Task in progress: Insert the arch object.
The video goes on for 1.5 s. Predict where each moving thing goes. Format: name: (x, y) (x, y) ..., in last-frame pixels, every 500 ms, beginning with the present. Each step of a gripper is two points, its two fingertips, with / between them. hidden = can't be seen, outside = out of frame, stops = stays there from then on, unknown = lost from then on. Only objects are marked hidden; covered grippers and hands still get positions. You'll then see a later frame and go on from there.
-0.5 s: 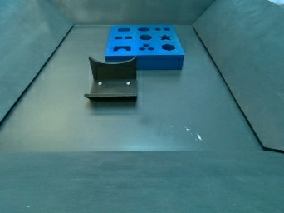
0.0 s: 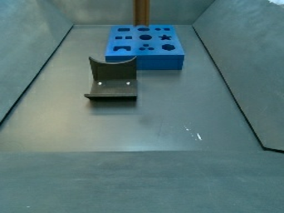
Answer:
brown arch peg: (142, 12) (136, 18) (127, 23) (119, 24)
robot gripper: outside outside (111, 6)/(134, 6) (107, 11)/(129, 11)

